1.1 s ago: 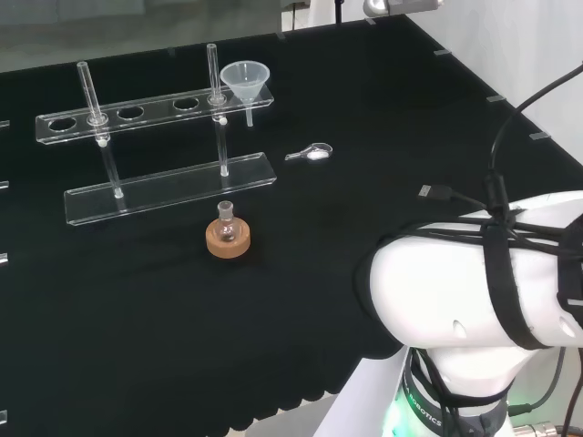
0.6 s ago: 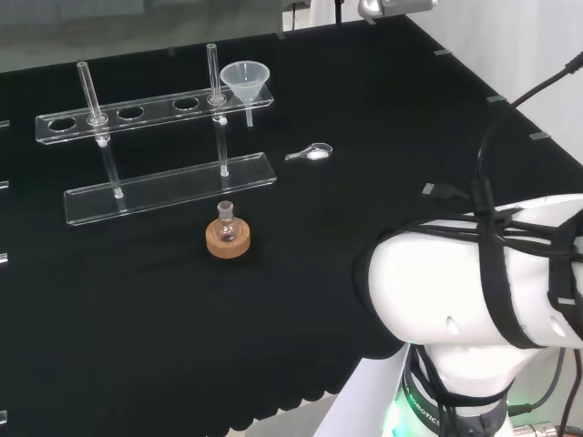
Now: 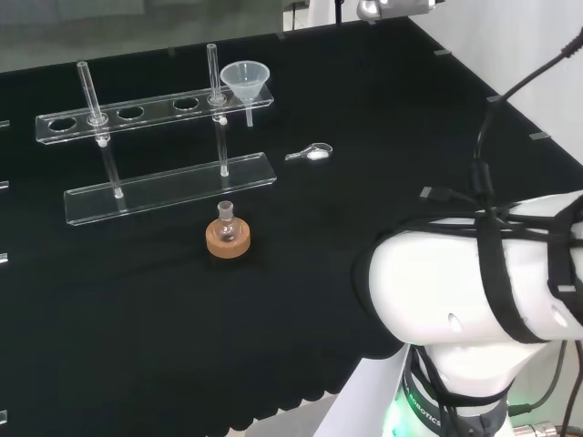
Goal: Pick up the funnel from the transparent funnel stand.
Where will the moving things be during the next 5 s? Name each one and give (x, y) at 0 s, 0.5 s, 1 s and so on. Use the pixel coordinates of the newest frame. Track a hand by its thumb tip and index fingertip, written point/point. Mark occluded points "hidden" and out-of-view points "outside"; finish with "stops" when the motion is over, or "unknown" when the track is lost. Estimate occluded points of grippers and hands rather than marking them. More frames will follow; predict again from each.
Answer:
robot hand: outside outside outside outside (217, 25)/(263, 6) (219, 48)/(262, 24) (225, 70)/(262, 40) (227, 81)/(261, 50) (230, 91)/(260, 58) (233, 95)/(257, 61) (235, 99)/(255, 64)

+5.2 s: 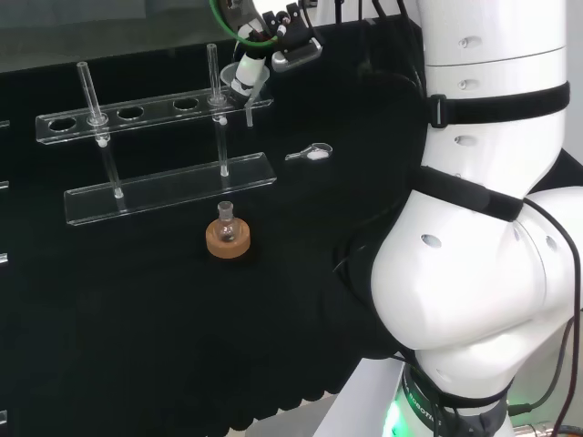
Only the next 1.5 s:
translucent plastic funnel: (246, 85) (249, 81) (251, 63) (251, 40)
robot hand: (236, 101)/(254, 65) (238, 97)/(255, 61) (238, 81)/(256, 45) (238, 62)/(257, 25)

